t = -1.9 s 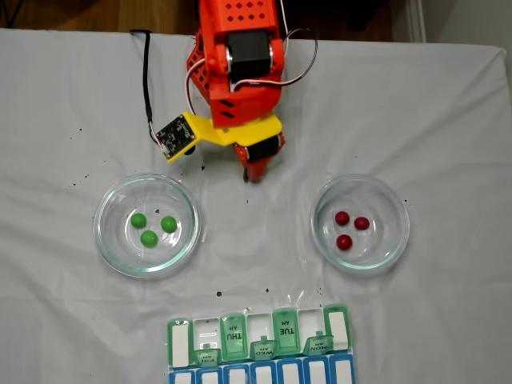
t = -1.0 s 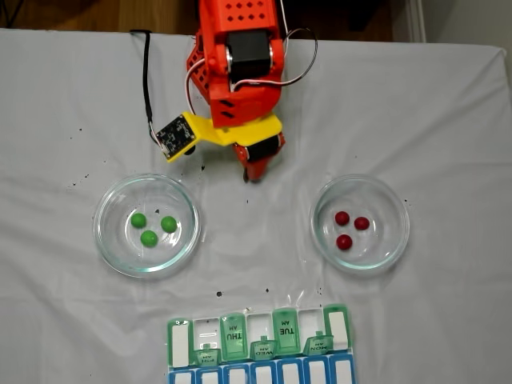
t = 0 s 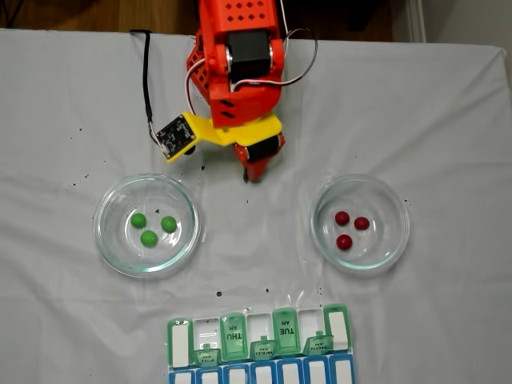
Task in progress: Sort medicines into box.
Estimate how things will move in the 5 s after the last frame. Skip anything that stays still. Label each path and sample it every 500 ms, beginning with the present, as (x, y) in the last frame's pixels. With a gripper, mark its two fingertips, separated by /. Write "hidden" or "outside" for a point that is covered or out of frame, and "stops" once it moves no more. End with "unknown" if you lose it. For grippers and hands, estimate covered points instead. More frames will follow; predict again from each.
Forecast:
gripper: (242, 162)/(242, 162) (242, 162)/(242, 162) (242, 162)/(242, 162) (246, 161)/(246, 161) (277, 182)/(277, 182) (326, 199)/(326, 199) (362, 199)/(362, 199) (362, 218)/(362, 218) (353, 211)/(355, 215) (350, 206)/(365, 237) (353, 207)/(368, 241)

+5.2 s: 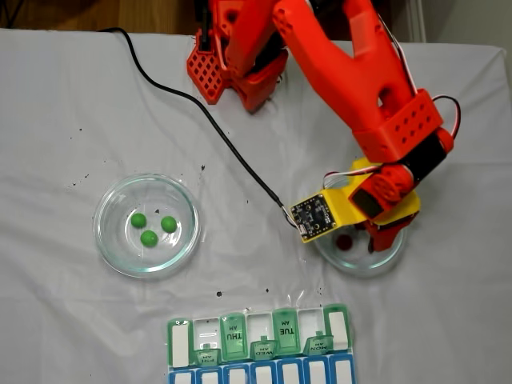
red pill: (362, 223) hidden hidden hidden hidden hidden hidden hidden hidden (307, 319) (306, 319)
gripper: (351, 207)/(366, 240) (347, 206)/(358, 231) (348, 202)/(352, 210) (345, 190)/(349, 197) (355, 240)/(359, 249) (307, 291)/(309, 300) (312, 317)/(315, 327) (306, 330)/(309, 340) (310, 313)/(318, 338) (363, 259)/(363, 259) (364, 213)/(376, 216)

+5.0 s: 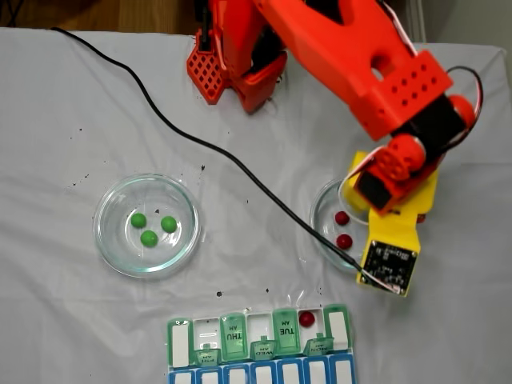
gripper: (364, 213)/(376, 216) (344, 221)/(362, 224) (333, 214)/(359, 219) (328, 212)/(352, 218) (327, 216)/(347, 220) (329, 218)/(344, 222) (331, 219)/(339, 222) (346, 215)/(354, 220) (340, 269)/(348, 277) (273, 297)/(277, 306) (261, 329)/(265, 339)

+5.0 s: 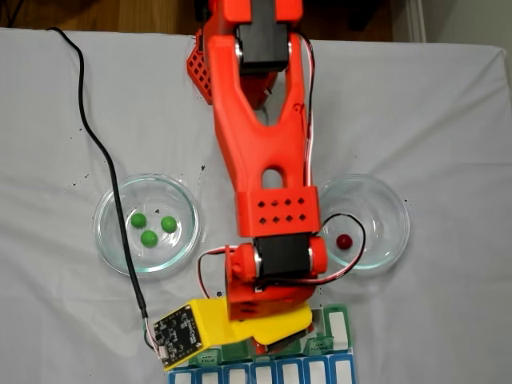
gripper: (261, 329)/(265, 339) (257, 330)/(265, 349) (267, 322)/(271, 329) (340, 250)/(342, 251) (340, 235)/(359, 240) (337, 230)/(357, 234) (336, 239)/(356, 243) (333, 241)/(352, 246) (330, 248)/(348, 252) (327, 257)/(341, 260) (328, 258)/(338, 261)

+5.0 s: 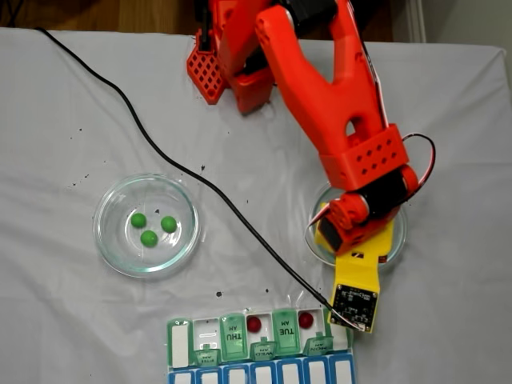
red pill: hidden hidden (257, 293) (235, 308) hidden hidden hidden (210, 328) stops
gripper: (328, 258)/(338, 261) (347, 242)/(357, 247) (306, 289)/(314, 299) (224, 302)/(230, 313) (204, 324)/(208, 335) (204, 332)/(209, 344) (196, 320)/(202, 337) (156, 261)/(156, 261) (147, 205)/(155, 220) (144, 205)/(156, 227) (155, 202)/(166, 222)

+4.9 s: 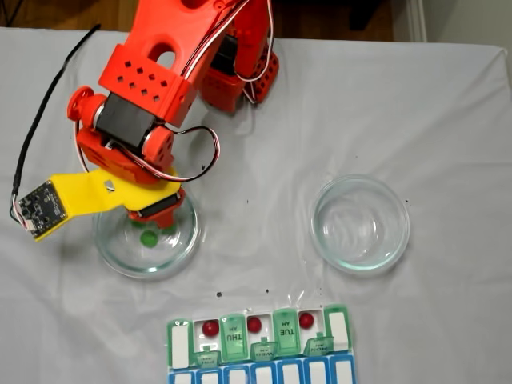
green pill: (169, 224) hidden hidden hidden hidden hidden hidden hidden (239, 293) (294, 308) (306, 306)
gripper: (152, 201)/(163, 222) (163, 211)/(173, 232) (163, 214)/(174, 236) (160, 221)/(170, 241) (166, 221)/(176, 240) (166, 223)/(175, 240) (169, 219)/(173, 228) (155, 230)/(160, 239) (243, 297)/(247, 307) (293, 314)/(297, 322) (308, 313)/(312, 321)

